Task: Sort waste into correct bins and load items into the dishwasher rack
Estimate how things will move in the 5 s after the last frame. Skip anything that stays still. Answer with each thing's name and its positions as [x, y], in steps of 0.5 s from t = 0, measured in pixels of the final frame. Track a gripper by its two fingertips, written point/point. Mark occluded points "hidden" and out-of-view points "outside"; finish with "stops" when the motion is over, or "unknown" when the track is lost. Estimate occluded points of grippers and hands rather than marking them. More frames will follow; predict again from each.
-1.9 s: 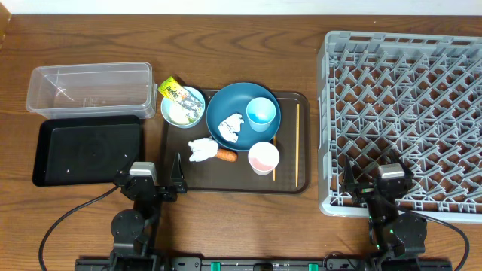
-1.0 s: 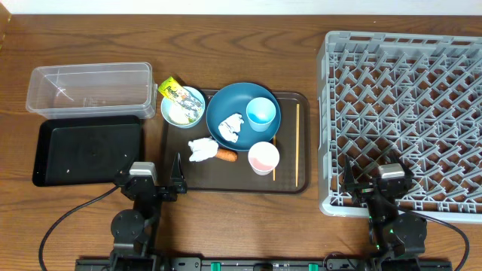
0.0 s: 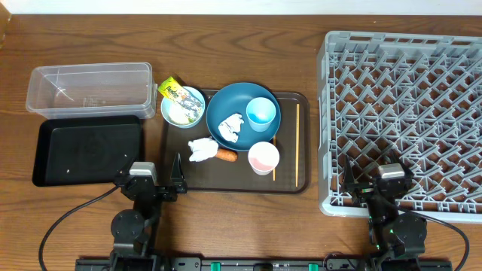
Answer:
crumpled white tissue: [203, 149] [203, 149] [203, 149] [203, 149] [203, 149] [203, 149] [203, 149] [202, 150] [201, 150] [203, 151] [197, 160]
robot's left gripper: [137, 154]/[177, 155] [137, 154]/[177, 155] [138, 153]/[176, 153] [138, 149]/[177, 146] [138, 165]/[179, 163] [145, 157]/[185, 152] [163, 155]/[197, 146] [185, 157]/[206, 152] [192, 156]/[199, 154] [202, 152]/[207, 152] [194, 155]/[195, 155]

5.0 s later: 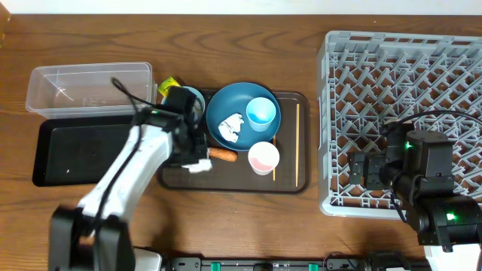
crumpled white tissue: [197, 160] [102, 62] [99, 59] hidden [133, 99] hidden hidden [133, 99] hidden [133, 99] [133, 99]
yellow foil snack wrapper: [181, 98] [181, 98] [181, 98] [181, 98] hidden hidden [132, 43] hidden [109, 93] stops
robot's left gripper: [194, 155]/[195, 155] [125, 89]/[126, 88] [108, 86]/[124, 78] [163, 102]/[180, 96] [183, 117]/[194, 112] [184, 101]/[185, 101] [126, 76]/[127, 75] [108, 87]/[121, 79] [179, 96]/[193, 92] [219, 119]/[233, 118] [225, 129]/[229, 129]

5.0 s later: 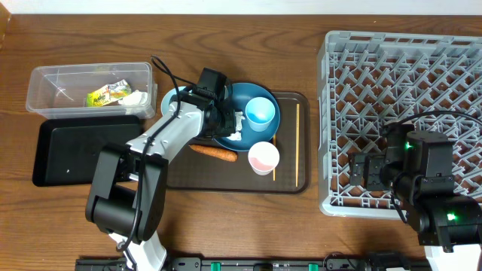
yellow foil snack wrapper: [109, 93] [109, 93] [109, 93] [109, 93] [109, 93] [109, 93] hidden hidden [96, 95] stops
crumpled white paper: [233, 126] [235, 129] [236, 129] [236, 129] [234, 130] [229, 120] [183, 84] hidden [115, 90] stops
robot's left gripper: [225, 129]/[229, 129] [227, 127]/[228, 127] [200, 99]/[201, 99] [221, 121]/[232, 120] [223, 133]/[236, 133] [230, 128]/[230, 128] [175, 83]/[176, 82] [108, 80]/[118, 74] [123, 87]/[141, 78] [215, 107]/[234, 106] [233, 113]/[251, 113]

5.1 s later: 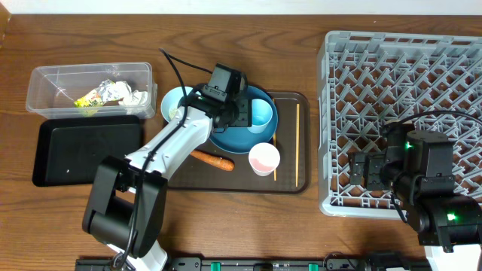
light blue cup: [258, 115] [258, 117] [271, 116] [284, 116] [296, 117] [308, 121] [313, 122] [313, 121] [320, 118] [369, 115] [454, 119]
robot's left gripper: [234, 113]/[252, 113] [246, 115]/[248, 116] [227, 111]/[228, 111] [252, 105]/[253, 104] [280, 120]/[280, 119] [296, 123]/[296, 122] [297, 123]/[298, 123] [297, 124]/[298, 123] [272, 112]/[274, 111] [179, 128]/[183, 126] [160, 135]/[162, 134]
robot's right gripper: [349, 156]/[391, 155] [349, 156]/[391, 155] [349, 155]/[391, 154] [324, 131]/[360, 122] [308, 150]/[321, 120] [308, 152]/[318, 120] [309, 148]/[318, 120] [310, 144]/[317, 122] [312, 137]/[323, 121] [367, 121]/[392, 123] [457, 131]/[480, 149]

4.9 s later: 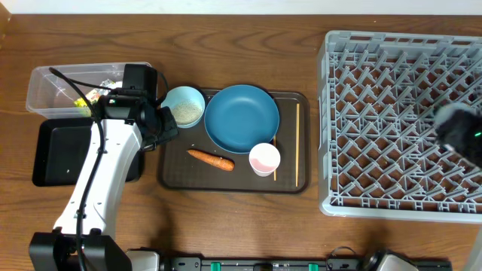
light blue cup: [454, 119] hidden hidden [480, 150] [478, 151] [476, 152] [474, 152] [472, 151] stops
robot's left gripper: [161, 135]/[163, 134] [159, 135]/[162, 134] [159, 135]/[162, 134] [159, 135]/[162, 134] [159, 135]/[162, 134] [159, 135]/[162, 134] [159, 136]/[162, 135] [147, 139]/[174, 130] [201, 141]/[228, 139] [231, 150]/[255, 152] [252, 158]/[256, 158]
robot's right gripper: [444, 130]/[469, 146] outside [477, 144]/outside [478, 141]/outside [474, 143]/outside [468, 141]/outside [465, 128]/outside [442, 101]/[476, 126] [372, 125]/[410, 136] [346, 151]/[379, 155] [348, 152]/[381, 156]

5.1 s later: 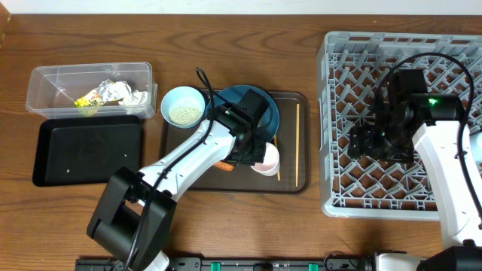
pink cup: [264, 159] [261, 125] [265, 78] [286, 90] [288, 92] [288, 91] [288, 91] [337, 90] [416, 95] [451, 128] [460, 145]
robot's left gripper: [253, 159]/[254, 159] [247, 126]/[247, 125] [254, 81]/[254, 80] [275, 98]/[275, 98] [276, 99]/[276, 99] [277, 101]/[277, 101] [276, 103]/[278, 99] [234, 118]/[244, 112] [170, 130]/[188, 125] [162, 129]/[181, 124] [162, 130]/[181, 125]
robot's right gripper: [348, 152]/[382, 156] [352, 127]/[390, 133] [303, 113]/[314, 92] [300, 112]/[302, 81] [301, 116]/[298, 85] [296, 113]/[294, 89] [295, 111]/[294, 90] [317, 106]/[330, 99] [421, 97]/[447, 105] [448, 128]/[474, 141] [455, 136]/[479, 150]

